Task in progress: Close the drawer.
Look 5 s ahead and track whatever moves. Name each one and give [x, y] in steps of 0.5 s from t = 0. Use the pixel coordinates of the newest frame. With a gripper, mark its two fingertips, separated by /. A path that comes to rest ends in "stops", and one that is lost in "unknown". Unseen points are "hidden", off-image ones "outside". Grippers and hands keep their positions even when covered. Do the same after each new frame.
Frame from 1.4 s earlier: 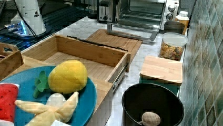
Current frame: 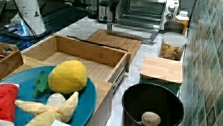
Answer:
wooden drawer with black handle: [79, 61] [79, 61] [79, 61] [79, 61] [79, 61] [71, 69] [63, 77] [56, 85] [52, 89] [50, 91] [50, 91]
black robot gripper: [113, 22]/[115, 22] [107, 30]/[110, 31] [102, 39]/[104, 39] [100, 44]/[102, 44] [100, 45]/[102, 46] [92, 51]/[94, 52] [84, 57]/[86, 58] [76, 63]/[78, 64] [72, 66]/[75, 66] [70, 67]/[73, 68] [70, 67]/[73, 68]

